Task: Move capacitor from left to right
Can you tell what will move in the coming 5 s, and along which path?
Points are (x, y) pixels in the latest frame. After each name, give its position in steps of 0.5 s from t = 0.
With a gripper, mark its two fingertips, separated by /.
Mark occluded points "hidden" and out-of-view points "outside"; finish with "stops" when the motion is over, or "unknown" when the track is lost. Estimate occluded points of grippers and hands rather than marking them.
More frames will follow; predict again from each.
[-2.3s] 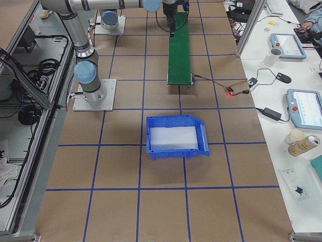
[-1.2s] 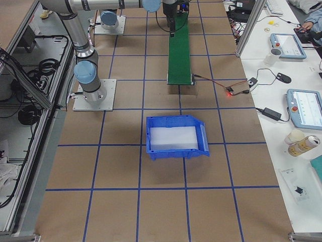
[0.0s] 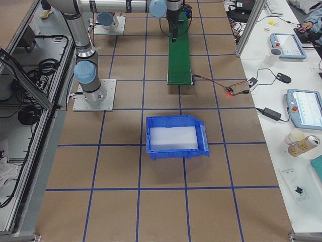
black robot gripper: (174, 42)/(174, 39) (180, 49)/(180, 46) (187, 56)/(186, 52) (189, 61)/(189, 57) (188, 65)/(188, 61) (187, 69)/(187, 65) (186, 71)/(186, 67) stops

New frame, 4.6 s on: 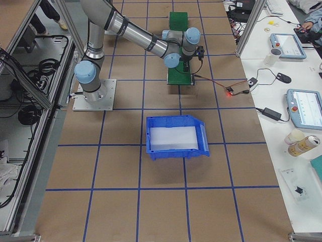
dark brown cylindrical capacitor: hidden hidden hidden (182, 70) (182, 69) (189, 71) (196, 78) (189, 112) (185, 123) (181, 135) (180, 137)
black robot gripper: (186, 72)/(186, 68) (185, 72)/(185, 68) (185, 72)/(185, 68) (184, 71)/(184, 68) (185, 70)/(185, 67) (191, 73)/(191, 70) (199, 79)/(198, 76) (192, 114)/(192, 110) (188, 125)/(187, 122) (184, 136)/(183, 133) (185, 140)/(183, 134)

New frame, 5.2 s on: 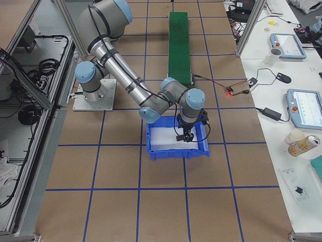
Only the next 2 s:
black robot gripper: (185, 141)/(184, 134) (183, 113)/(182, 107) (180, 89)/(180, 84) (178, 70)/(177, 65) (175, 50)/(175, 46)

